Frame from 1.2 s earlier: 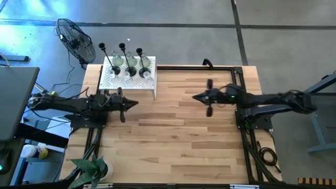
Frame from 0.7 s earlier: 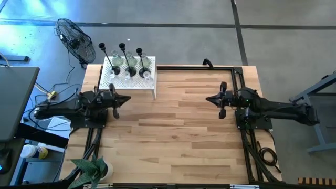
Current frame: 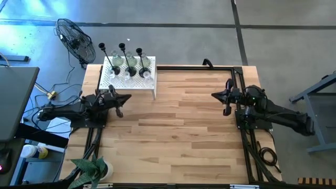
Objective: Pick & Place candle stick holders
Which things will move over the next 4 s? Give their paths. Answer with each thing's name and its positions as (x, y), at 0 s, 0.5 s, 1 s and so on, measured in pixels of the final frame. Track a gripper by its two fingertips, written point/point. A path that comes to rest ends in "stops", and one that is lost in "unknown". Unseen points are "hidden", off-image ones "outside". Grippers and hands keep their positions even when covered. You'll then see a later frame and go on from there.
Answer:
robot's left gripper: (131, 96)/(131, 96) (129, 88)/(129, 88) (128, 85)/(128, 85) stops
robot's right gripper: (211, 94)/(211, 94) (212, 92)/(212, 92) (212, 88)/(212, 88) stops

